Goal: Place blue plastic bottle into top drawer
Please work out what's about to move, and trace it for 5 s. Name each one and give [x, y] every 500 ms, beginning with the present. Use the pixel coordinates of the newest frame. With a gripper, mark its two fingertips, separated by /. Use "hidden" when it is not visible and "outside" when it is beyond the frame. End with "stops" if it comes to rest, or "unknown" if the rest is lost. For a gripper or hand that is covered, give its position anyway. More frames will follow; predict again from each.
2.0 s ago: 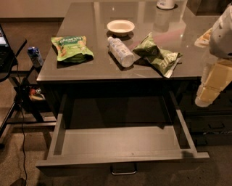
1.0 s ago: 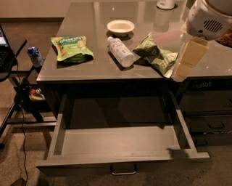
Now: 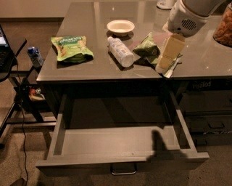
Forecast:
robot gripper: [160, 71]/[165, 29] [154, 65]/[160, 26] [147, 58]/[155, 23] [138, 53]/[148, 21] [130, 53]/[140, 22] [125, 53]/[136, 24] [120, 53]/[131, 26] [118, 53]/[128, 29] [118, 53]/[129, 31] [118, 52]/[130, 33] [117, 54]/[129, 36]

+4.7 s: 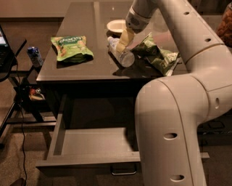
blue-labelled plastic bottle: [121, 52] [122, 52] [122, 52] [122, 52] [122, 50] [121, 49] [118, 49] [117, 48] [117, 46] [118, 44] [119, 44]
robot gripper: [118, 52]/[130, 34] [116, 55]/[129, 37] [113, 57]/[128, 39] [112, 59]/[128, 41] [114, 59]/[127, 42] [116, 58]/[125, 44] [118, 57]/[124, 45] [117, 56]/[123, 45] [117, 54]/[123, 43] [118, 53]/[124, 41] [119, 53]/[125, 40]

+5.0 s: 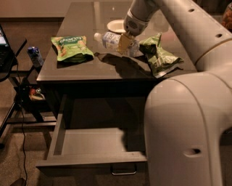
blue-labelled plastic bottle: [119, 44] [118, 46] [119, 48] [126, 57] [132, 68] [131, 72] [128, 86] [127, 90] [124, 101] [122, 110] [121, 115]
robot gripper: [119, 53]/[125, 40] [120, 56]/[126, 43] [121, 58]/[127, 45] [128, 68]/[134, 54] [135, 80]/[141, 65] [134, 85]/[140, 70] [130, 100]/[138, 85] [129, 103]/[137, 89] [126, 113]/[133, 99] [123, 121]/[131, 108] [123, 127]/[131, 114]

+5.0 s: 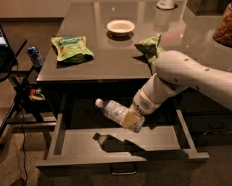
blue-labelled plastic bottle: [121, 115] [124, 124] [122, 125] [116, 123] [111, 122] [110, 124] [111, 126] [112, 129] [113, 131] stops
robot gripper: [123, 127]/[131, 114] [126, 135]/[133, 122] [124, 136]/[131, 124] [117, 134]/[125, 122] [111, 132]/[119, 121] [110, 133]/[117, 123] [109, 136]/[117, 125] [111, 139]/[118, 128] [111, 140]/[119, 129] [109, 142]/[120, 127] [106, 143]/[121, 124]

